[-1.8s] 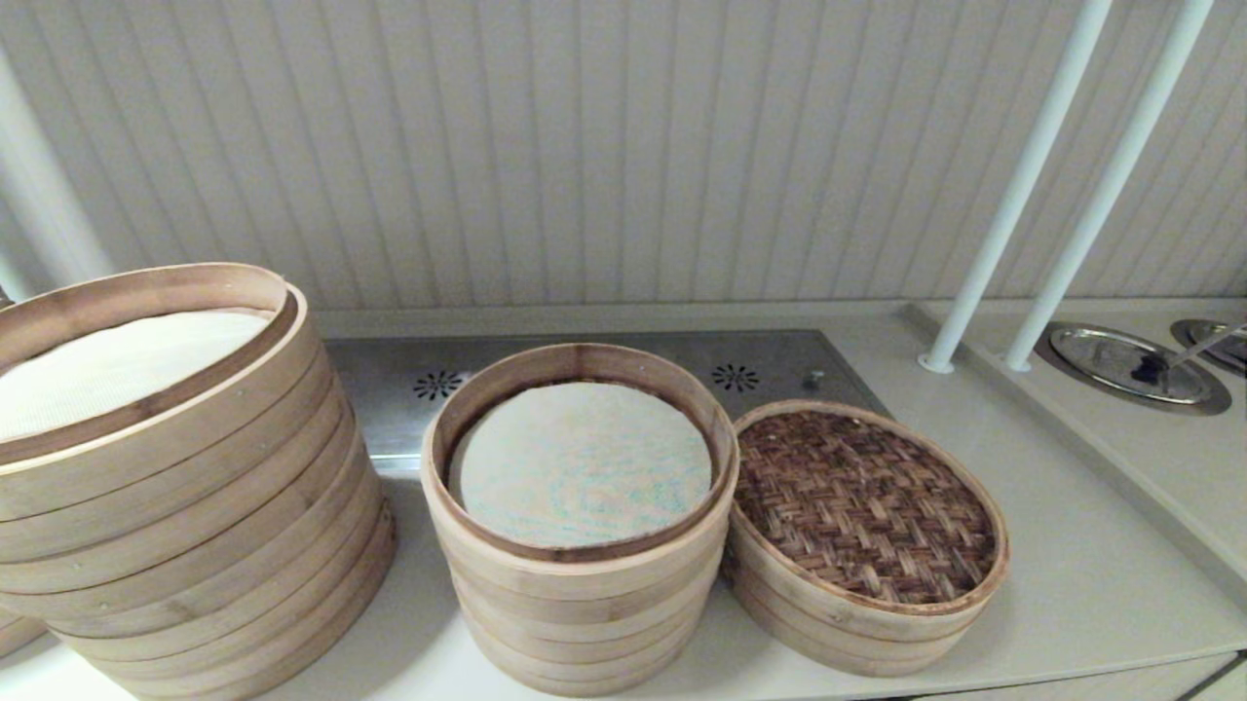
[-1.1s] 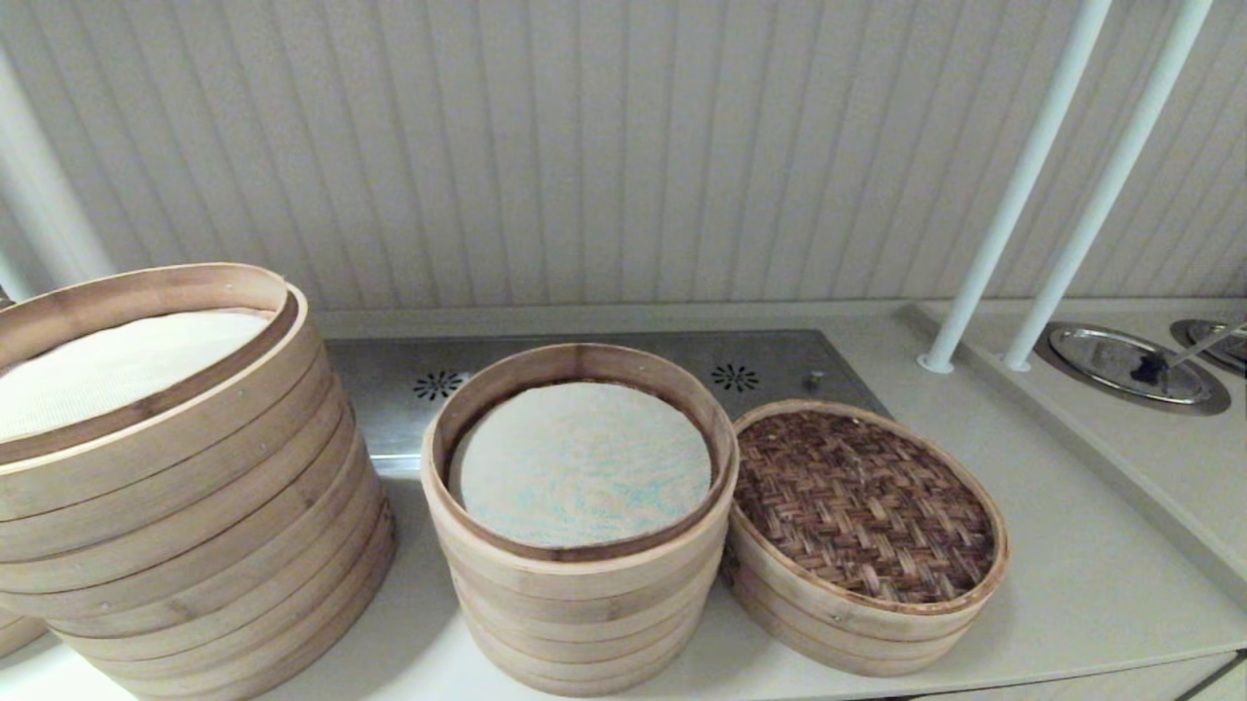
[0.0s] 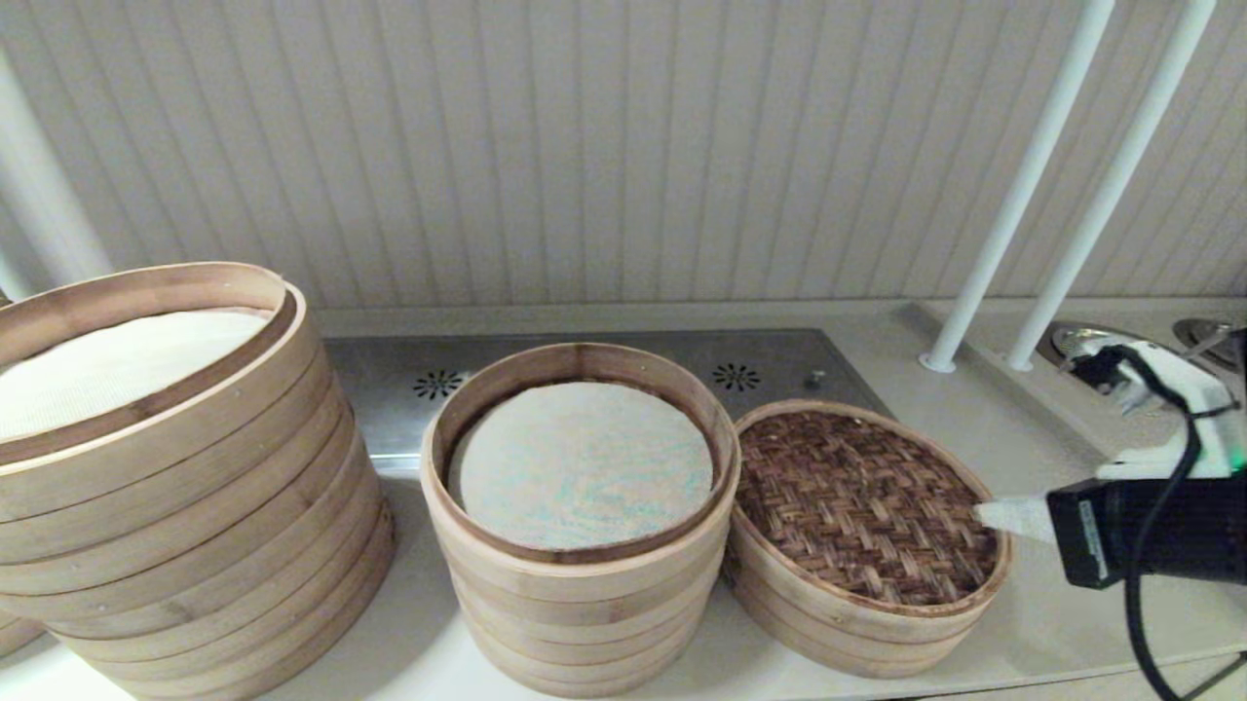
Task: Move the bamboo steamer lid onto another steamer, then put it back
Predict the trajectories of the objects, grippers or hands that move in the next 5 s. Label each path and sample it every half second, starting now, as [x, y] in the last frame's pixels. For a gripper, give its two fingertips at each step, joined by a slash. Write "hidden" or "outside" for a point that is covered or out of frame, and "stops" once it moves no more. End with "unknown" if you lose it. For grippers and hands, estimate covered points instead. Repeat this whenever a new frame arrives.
woven bamboo steamer lid: [869, 520] [869, 520] [869, 520] [869, 520] [871, 517] [873, 515] [875, 512] [888, 473] [922, 425] [946, 357] [847, 322]
robot's right gripper: [990, 519]/[1000, 516] [892, 523]/[957, 500] [840, 499]/[925, 476] [817, 491]/[907, 472] [834, 485]/[891, 476] [860, 482]/[863, 482] [863, 462]/[867, 462] [889, 415]/[893, 414] [918, 369]/[922, 369] [941, 291]/[945, 291] [843, 251]/[847, 251]

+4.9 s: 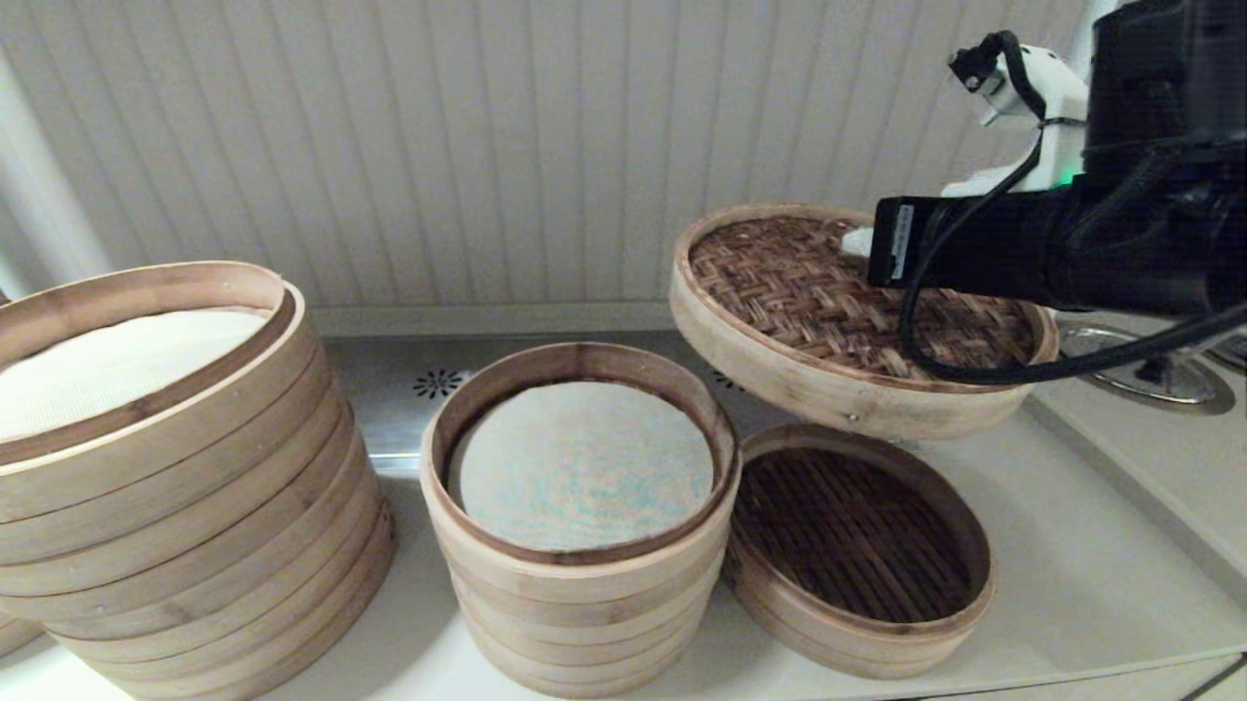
woven bamboo steamer lid: [863, 321] [739, 329] [685, 356] [636, 384] [586, 413] [575, 431] stops
robot's right gripper: [858, 252]/[863, 252] [738, 259]/[742, 258] [665, 277]/[669, 276] [611, 302]/[615, 301] [595, 345]/[599, 344] [585, 354]/[589, 353] [595, 374]/[599, 372] [597, 371]/[601, 370] [600, 361]/[604, 360] [586, 358]/[590, 356] [585, 385]/[588, 384]

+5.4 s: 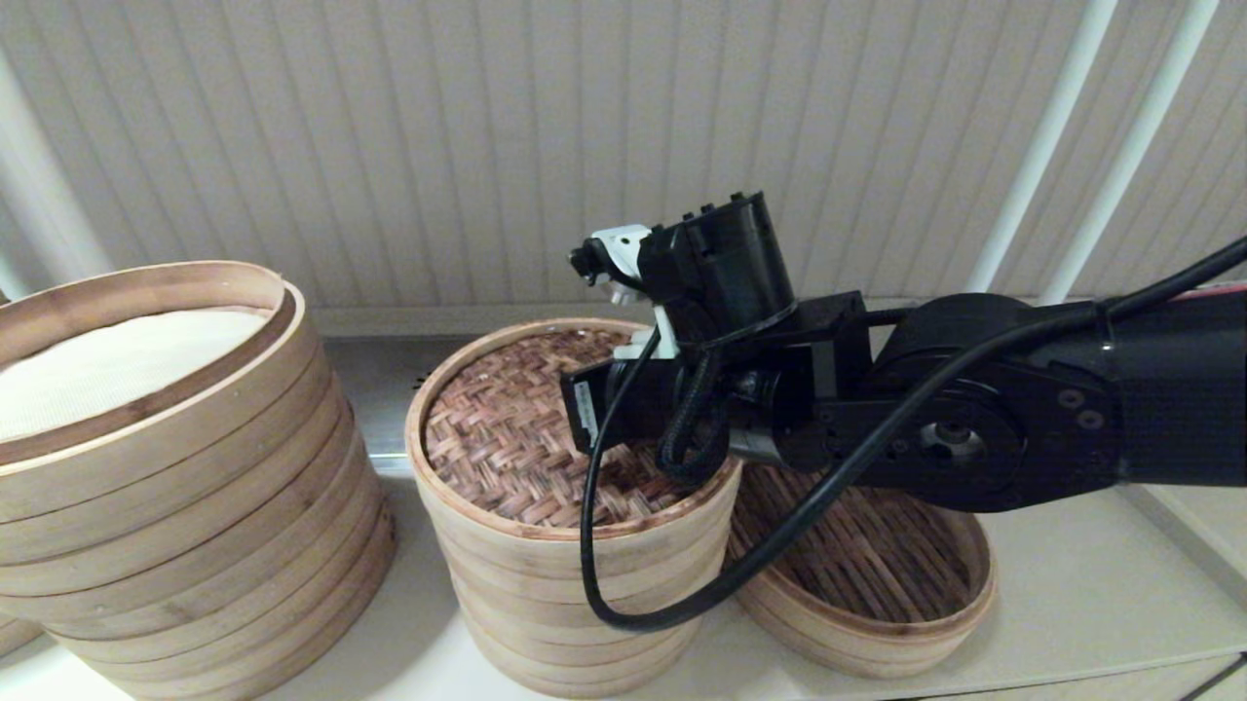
robot's right gripper: [599, 391]/[602, 390] [581, 386]/[613, 375] [576, 342]/[656, 321] [756, 265]/[782, 262] [1041, 328]/[1047, 328] outside outside outside outside outside outside

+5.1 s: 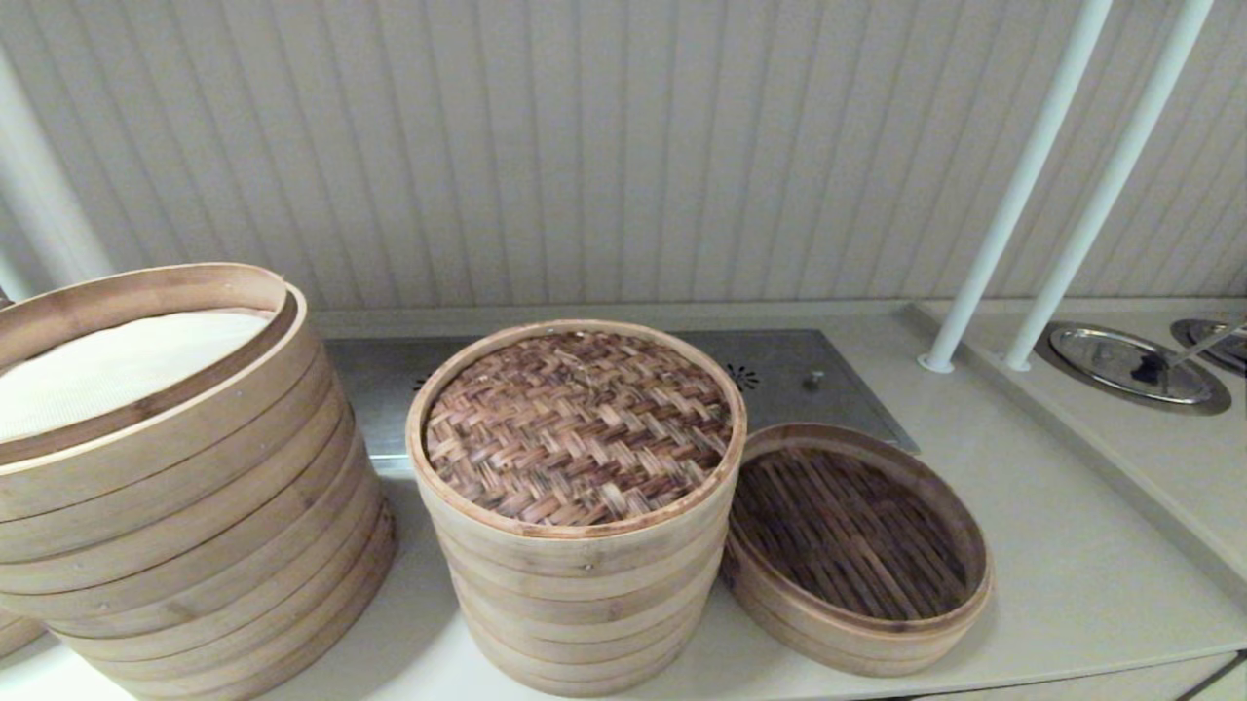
robot's right gripper: outside outside outside outside outside [1195, 398]/[1199, 397] [910, 360]/[914, 359] [755, 356]/[758, 355] [643, 364]/[682, 347] [560, 389]/[635, 356] [558, 388]/[621, 361]

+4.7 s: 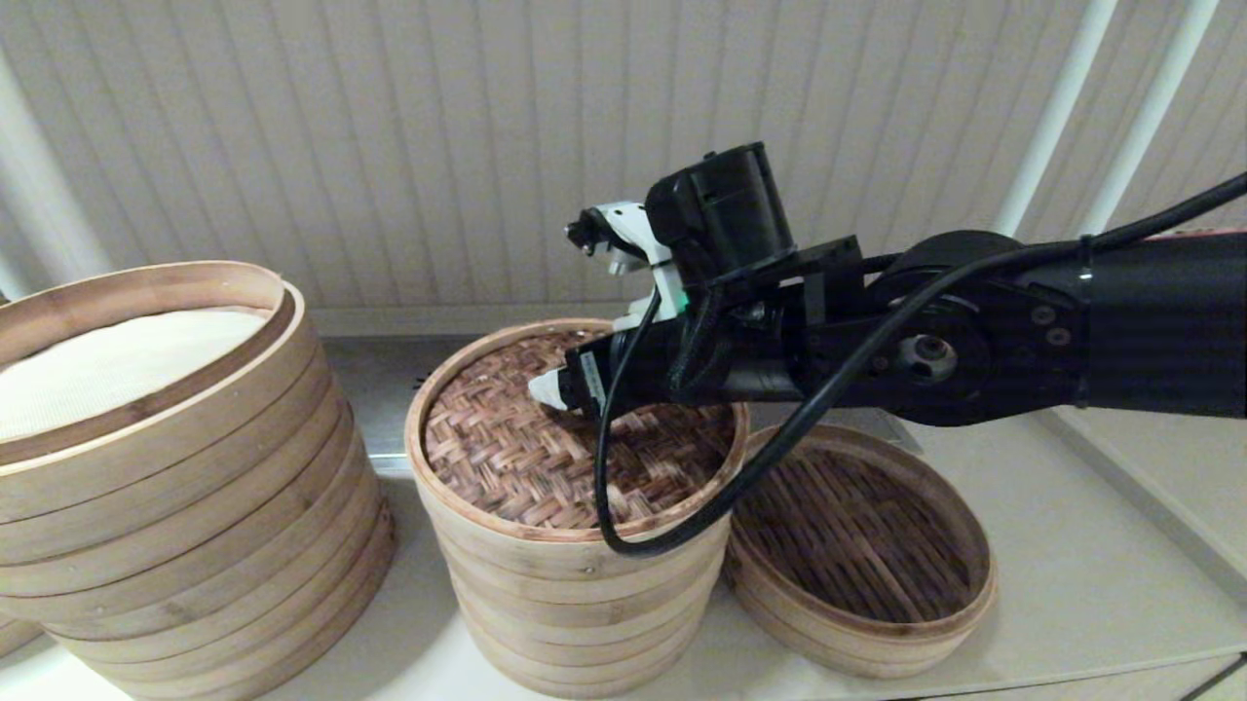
woven bamboo steamer lid: [577, 446] [577, 446] [577, 446] [647, 425] [717, 403] [794, 385] [953, 413] [1006, 470] [971, 502] [948, 511] [917, 516]
robot's right gripper: [547, 391]/[629, 356] [572, 388]/[610, 371] [592, 375]/[596, 374] [603, 343]/[608, 342] [641, 309]/[645, 308] [784, 294]/[789, 293] [940, 327]/[944, 326] [987, 401]/[992, 401] [961, 431]/[966, 430] [935, 442]/[939, 442] [913, 450]/[917, 450]

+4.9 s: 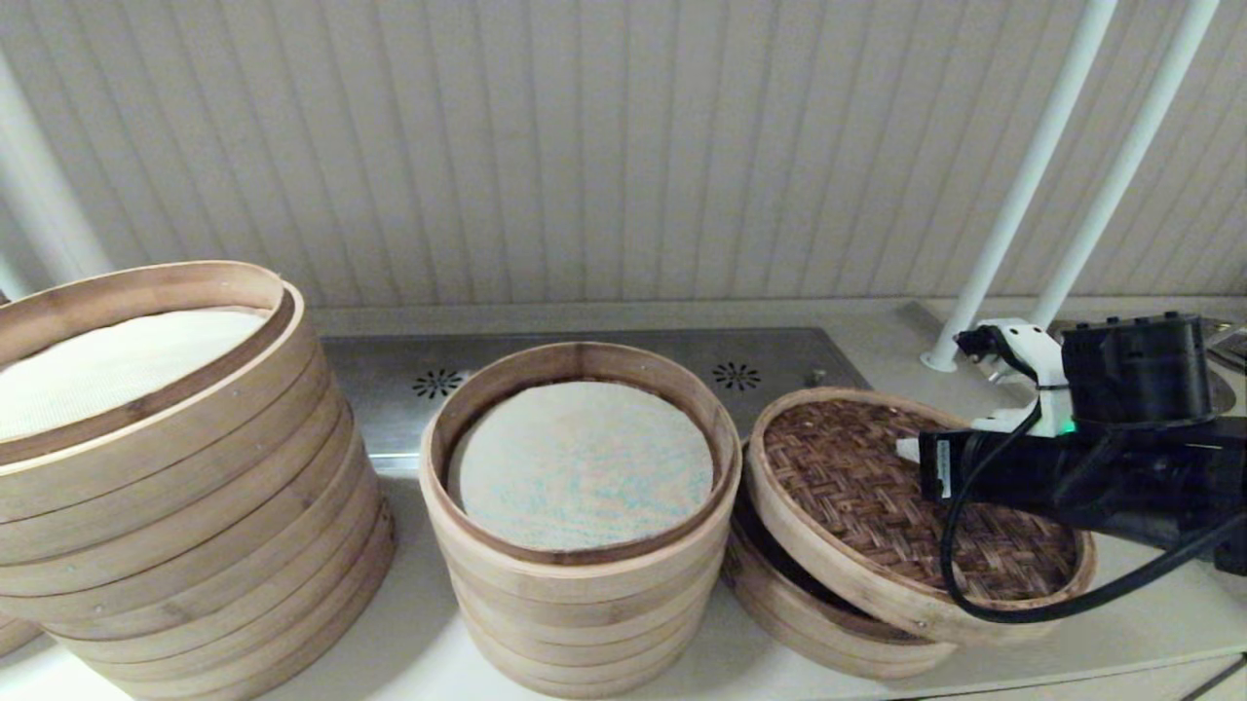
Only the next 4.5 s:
woven bamboo steamer lid: [920, 516] [903, 516] [885, 518] [879, 520] stops
robot's right gripper: [914, 450]/[919, 450] [896, 451]/[900, 451] [880, 464]/[883, 464] [875, 475]/[879, 474] [862, 462]/[866, 461] [861, 472]/[865, 471] [844, 472]/[887, 468] [886, 441]/[944, 438] [1093, 460]/[1099, 459] outside

